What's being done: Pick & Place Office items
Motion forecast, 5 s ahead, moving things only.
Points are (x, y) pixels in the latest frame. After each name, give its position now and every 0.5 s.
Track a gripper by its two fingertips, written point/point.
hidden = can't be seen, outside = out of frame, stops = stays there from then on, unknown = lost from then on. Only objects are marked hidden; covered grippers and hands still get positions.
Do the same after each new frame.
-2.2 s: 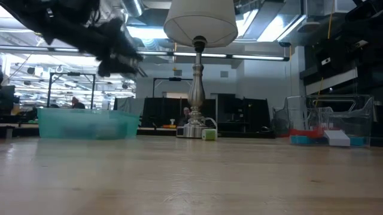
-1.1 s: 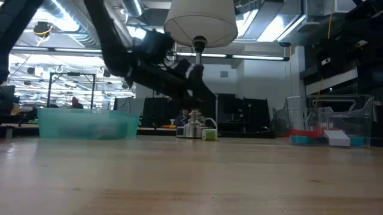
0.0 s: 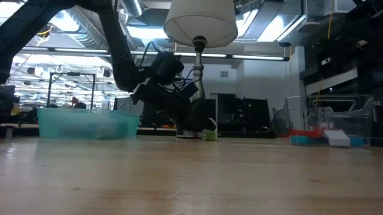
small green and white pencil sharpener: (209, 135) (209, 135) (212, 135) (215, 133) (224, 97) (187, 73) (133, 66) (96, 92) (103, 131) stops
robot's left gripper: (206, 132)/(216, 130) (202, 136)/(212, 135) (213, 138)/(224, 136) (212, 141)/(218, 139) (231, 106)/(236, 100) (192, 72)/(195, 66) (136, 71)/(138, 68) (94, 95)/(97, 93) (94, 99)/(105, 94) (134, 41)/(138, 24) (138, 24)/(140, 6)
robot's right gripper: (344, 27)/(321, 42) (344, 27)/(321, 42) (344, 27)/(321, 42) (343, 27)/(321, 42) (343, 27)/(321, 42) (343, 27)/(321, 42) (343, 27)/(321, 42) (329, 35)/(311, 46) (321, 27)/(306, 39) outside/(309, 10) outside

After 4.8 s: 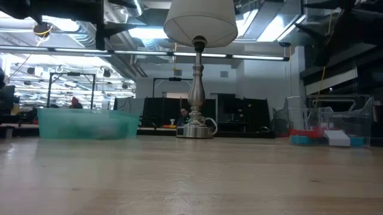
robot's left gripper: (137, 25)/(138, 8) (140, 24)/(142, 6) (142, 17)/outside (144, 20)/outside (143, 20)/outside (143, 22)/outside (143, 23)/(141, 1) (144, 26)/(142, 4) (144, 26)/(142, 4) (144, 28)/(143, 7) (145, 29)/(144, 9)
robot's right gripper: (302, 6)/(295, 25) outside (183, 16)/(188, 32) outside/(180, 32) outside outside outside outside outside outside outside

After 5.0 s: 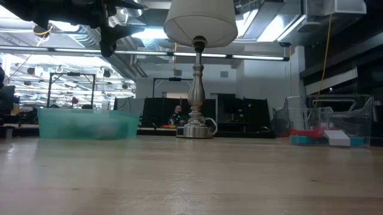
robot's left gripper: (145, 29)/(144, 9) (146, 32)/(145, 12) (147, 34)/(146, 13) (145, 31)/(143, 9) (145, 30)/(142, 9) (142, 30)/(138, 8) (139, 32)/(135, 8) (138, 34)/(135, 11) (137, 38)/(134, 15) (137, 37)/(135, 13) (146, 14)/outside
robot's right gripper: outside outside (235, 143)/(235, 143) (147, 52)/(153, 65) outside outside outside outside outside outside outside

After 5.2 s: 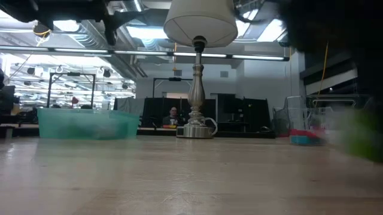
green block with white end: (353, 133) (123, 38) (140, 62) (97, 79) (99, 91) (93, 113) (79, 125) (73, 130) stops
robot's left gripper: (143, 12)/outside (120, 16)/(119, 4) (111, 17)/(111, 5) (112, 22)/(113, 11) (112, 23)/(113, 12) (112, 26)/(113, 15) (113, 24)/(113, 12) (112, 14)/(109, 1) outside outside outside
robot's right gripper: outside (110, 34)/(124, 52) (131, 57)/(138, 67) (82, 71)/(90, 81) (90, 91)/(98, 100) (90, 79)/(106, 103) (71, 27)/(75, 40) outside outside outside outside

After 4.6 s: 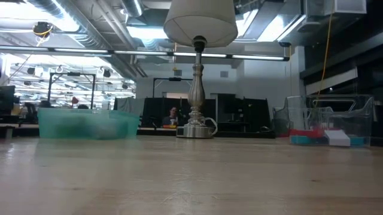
robot's left gripper: outside outside outside outside outside outside (101, 31)/(96, 21) (104, 74)/(106, 71) (99, 91)/(102, 91) (97, 94)/(101, 92) (103, 70)/(105, 67)
robot's right gripper: outside outside outside outside outside outside outside (328, 27)/(323, 30) outside/(374, 66) outside outside

